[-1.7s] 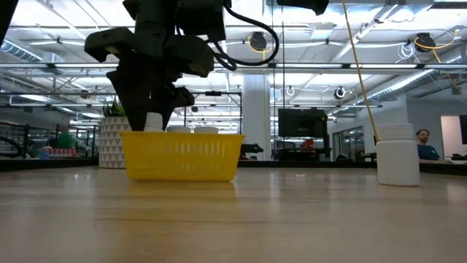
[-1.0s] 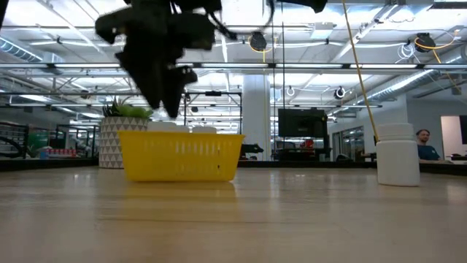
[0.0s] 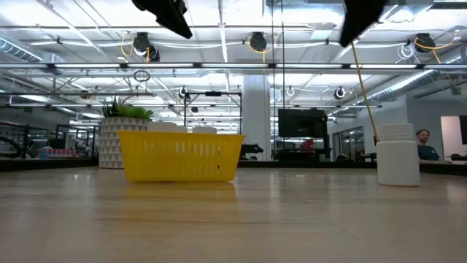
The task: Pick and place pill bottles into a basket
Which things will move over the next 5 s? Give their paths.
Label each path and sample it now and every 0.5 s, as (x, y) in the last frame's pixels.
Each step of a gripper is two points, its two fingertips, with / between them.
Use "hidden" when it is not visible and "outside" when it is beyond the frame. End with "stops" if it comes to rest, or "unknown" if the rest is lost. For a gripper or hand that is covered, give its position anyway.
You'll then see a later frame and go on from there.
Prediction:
white pill bottle: (398, 155) (398, 155) (388, 157) (363, 161) (338, 165) (325, 165) (321, 165) (310, 165) (294, 131) (298, 48) (304, 22)
robot's left gripper: (191, 38)/(181, 27) (197, 37)/(187, 24) (197, 53)/(189, 43) (197, 42)/(191, 30) (199, 40)/(193, 28) (199, 41)/(195, 30) (199, 41)/(194, 31) (198, 42)/(194, 32) (199, 42)/(194, 32) (202, 37)/(199, 26) (222, 17)/(221, 4)
robot's right gripper: (340, 42)/(344, 45) (352, 80)/(357, 86) (388, 90)/(397, 105) (401, 116)/(408, 129) (393, 121)/(399, 137) (343, 122)/(351, 136) (324, 147)/(333, 159) (315, 166)/(323, 175) (290, 137)/(292, 147) (302, 34)/(303, 43) (314, 34)/(314, 39)

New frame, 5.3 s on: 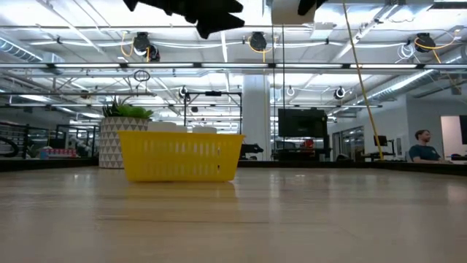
white pill bottle: (293, 11) (285, 4) (288, 4) (282, 3) (278, 1) (277, 0) hidden hidden hidden hidden hidden
robot's left gripper: (244, 22)/(242, 8) (265, 7)/outside (271, 6)/outside (277, 9)/outside (277, 2)/outside outside outside outside outside outside outside
robot's right gripper: (301, 18)/(301, 25) (293, 11)/(293, 19) (293, 11)/(293, 19) (285, 4)/(285, 14) (285, 5)/(285, 14) outside/(281, 7) outside outside outside outside outside

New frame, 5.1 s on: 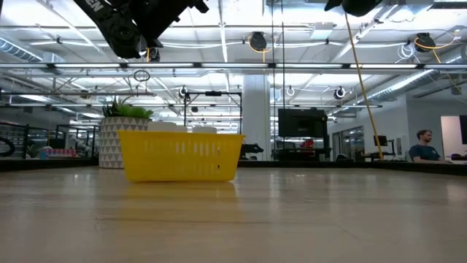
robot's left gripper: outside outside outside outside outside outside outside outside outside outside (218, 0)/outside

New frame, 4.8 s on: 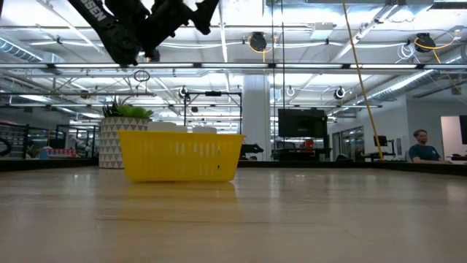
yellow plastic basket: (180, 156) (180, 156) (180, 156) (180, 156) (180, 156) (180, 156) (180, 156) (179, 156) (199, 156) stops
white pill bottle: (162, 150) (162, 150) (162, 150) (162, 150) (162, 150) (162, 150) (162, 150) (161, 150) (177, 150) stops
white pill bottle: hidden (246, 1) (233, 31) (220, 61) (216, 86) (222, 96) (223, 105) (225, 121) (237, 135) (241, 139) (239, 143)
white pill bottle: (175, 150) (175, 150) (175, 150) (175, 150) (175, 150) (175, 150) (175, 150) (176, 150) (190, 150) stops
white pill bottle: (204, 151) (204, 151) (204, 151) (204, 151) (204, 151) (204, 151) (204, 151) (205, 151) (218, 151) (222, 151) (222, 151)
robot's left gripper: outside (211, 15)/outside (210, 20)/outside (211, 22)/(198, 2) stops
robot's right gripper: outside outside (219, 7)/(219, 21) (204, 48)/(206, 61) (214, 79)/(216, 90) (219, 83)/(220, 94) (218, 90)/(220, 100) (220, 111)/(222, 120) (234, 125)/(234, 133) stops

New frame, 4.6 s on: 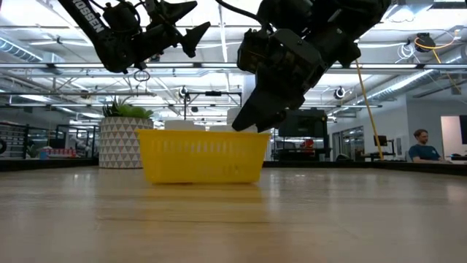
white pill bottle: (242, 139) (238, 144) (234, 149) stops
robot's left gripper: (210, 23)/(197, 3) (210, 23)/(197, 3) (210, 23)/(197, 3) (210, 23)/(195, 3) (213, 27)/(196, 7) (210, 37)/(196, 18) stops
robot's right gripper: (235, 125)/(236, 134) (235, 123)/(236, 134) (231, 113)/(233, 130) (251, 30)/(252, 50) outside (396, 16)/(396, 29) outside outside outside outside outside

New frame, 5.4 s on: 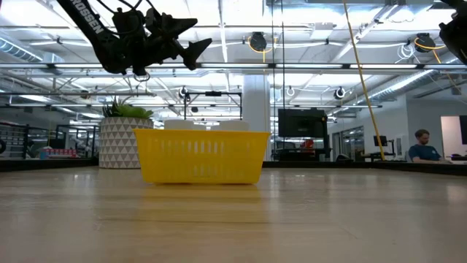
white pill bottle: (233, 150) (233, 150) (233, 150) (233, 150) (233, 150) (233, 150) (233, 150) (233, 150) (233, 150) (238, 149) (246, 148)
white pill bottle: hidden hidden hidden hidden hidden (330, 75) (275, 78) (226, 80) (215, 86) (218, 104) (214, 123)
robot's right gripper: outside outside outside outside outside (319, 43)/(321, 61) (256, 33)/(258, 45) (232, 69)/(235, 78) (221, 68)/(223, 77) (223, 87)/(225, 95) (218, 100)/(220, 108)

